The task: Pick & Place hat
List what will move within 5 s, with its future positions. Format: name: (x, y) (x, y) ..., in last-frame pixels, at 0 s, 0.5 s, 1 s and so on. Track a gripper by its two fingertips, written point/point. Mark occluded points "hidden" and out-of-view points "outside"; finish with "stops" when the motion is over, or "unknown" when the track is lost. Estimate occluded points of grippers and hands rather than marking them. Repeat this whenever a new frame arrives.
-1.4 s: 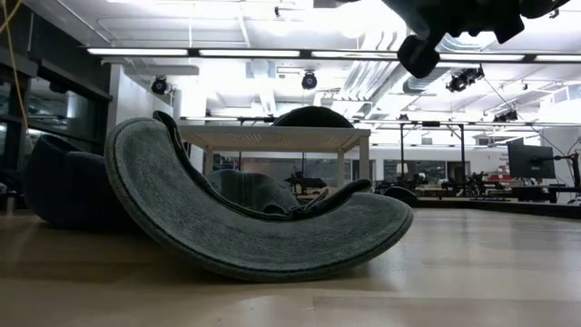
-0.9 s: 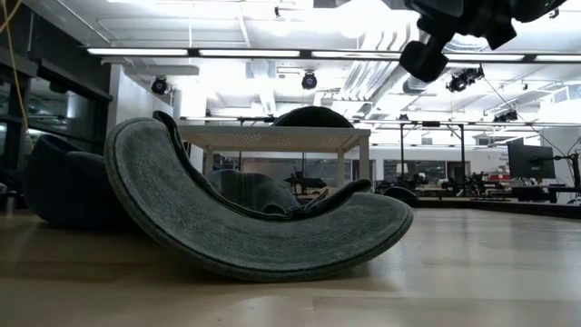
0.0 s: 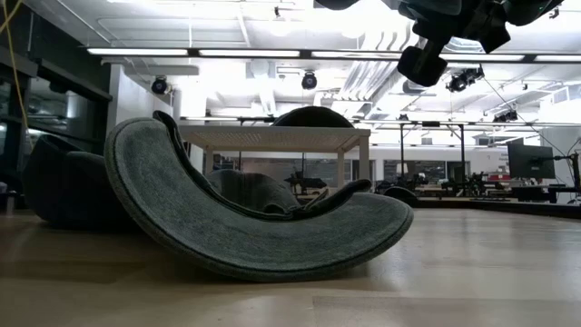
dark navy cap: hidden hidden hidden hidden (269, 22) (260, 23) (235, 34) (227, 49) (226, 59) (229, 67) (231, 77)
robot's left gripper: outside outside outside outside outside outside (233, 18)/(234, 18) (220, 22)/(222, 21) (214, 7)/(215, 6) (219, 29)/(221, 29) (221, 45)/(223, 46)
robot's right gripper: (413, 0)/(412, 1) outside outside outside/(398, 5) outside/(388, 19) (385, 16)/(381, 34) (388, 16)/(384, 33) (398, 10)/(393, 27) (399, 15)/(394, 31) stops

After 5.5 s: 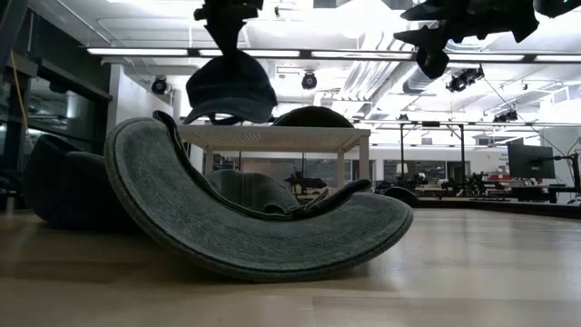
dark navy cap: (231, 89) (237, 94) (242, 98) (242, 102) (241, 106) stops
robot's left gripper: (229, 62)/(230, 63) (239, 68)/(240, 69) (245, 76)/(247, 76) (243, 79)/(251, 82) (247, 75)/(255, 79) (239, 50)/(247, 52) (249, 29)/(258, 17) outside outside (150, 77)/(193, 75) (163, 103)/(211, 100)
robot's right gripper: (400, 17)/(394, 34) (399, 21)/(394, 37) (398, 24)/(394, 40) (399, 31)/(396, 46) (398, 36)/(395, 51) (397, 37)/(395, 52) (401, 31)/(398, 46) (403, 37)/(400, 52) (406, 38)/(402, 52) (411, 38)/(408, 52) (411, 37)/(408, 51)

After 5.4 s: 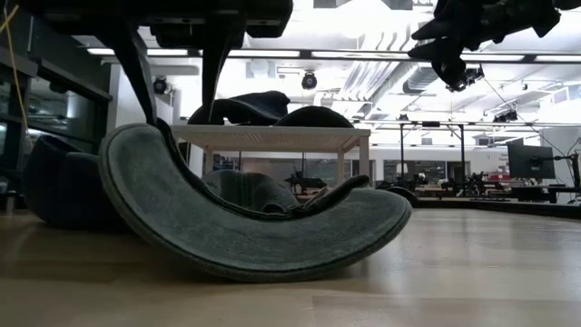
grey-green denim cap: (253, 203) (256, 201) (262, 200) (271, 200) (326, 106) (386, 14) hidden hidden hidden hidden hidden
blue denim cap: (151, 191) (152, 191) (153, 191) (153, 191) (169, 196) stops
robot's left gripper: (160, 116)/(209, 114) (143, 108)/(195, 108) (171, 154)/(220, 150) (195, 152)/(199, 152) (269, 67)/(271, 66) outside outside outside outside outside outside
robot's right gripper: (411, 37)/(408, 51) (413, 40)/(409, 54) (414, 42)/(410, 56) (415, 42)/(411, 56) (439, 5)/(428, 21) outside outside outside outside outside outside

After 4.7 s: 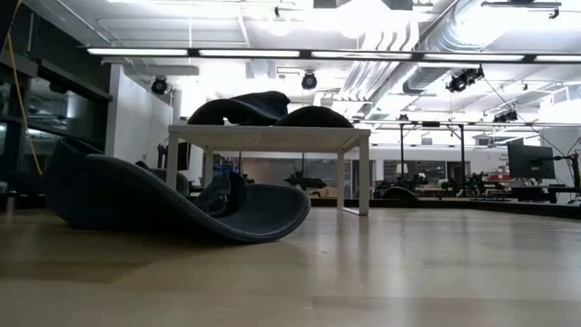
grey-green denim cap: hidden hidden hidden (537, 5) (482, 15) (412, 28) (343, 41) (314, 38) (323, 45) (326, 51) (324, 64)
robot's right gripper: outside outside outside outside outside outside outside outside outside (336, 6)/(336, 6) (332, 31)/(332, 31)

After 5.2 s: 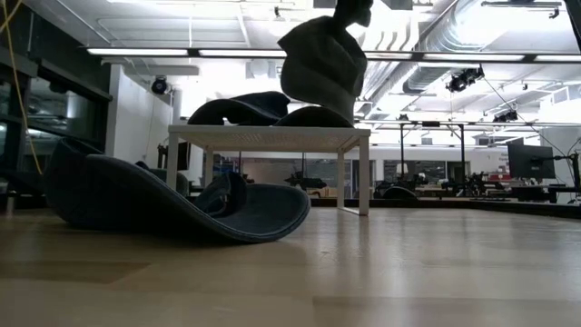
grey-green denim cap: (323, 69) (318, 75) (315, 80) (313, 85) (312, 90) (310, 96) (310, 98) (314, 99) stops
robot's right gripper: (328, 33)/(328, 33) (322, 31)/(322, 31) (313, 59)/(313, 59) (312, 68)/(312, 68) (312, 78)/(312, 78) (307, 97)/(307, 97) (305, 103)/(307, 104) (307, 68)/(315, 74) (300, 51)/(308, 60) (301, 47)/(308, 56) outside/(334, 2)

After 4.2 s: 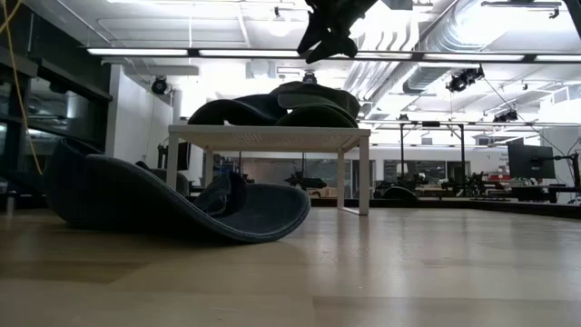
robot's left gripper: outside outside outside (206, 20)/(217, 18) (193, 46)/(205, 44) (199, 34)/(210, 31) (198, 29)/(205, 25) (199, 28)/(206, 25) (199, 28)/(206, 24) (224, 20)/(231, 12) outside
robot's right gripper: (300, 51)/(308, 60) (308, 25)/(314, 36) outside outside outside/(444, 16) (570, 36)/(535, 66) outside outside outside (550, 54)/(549, 54) outside

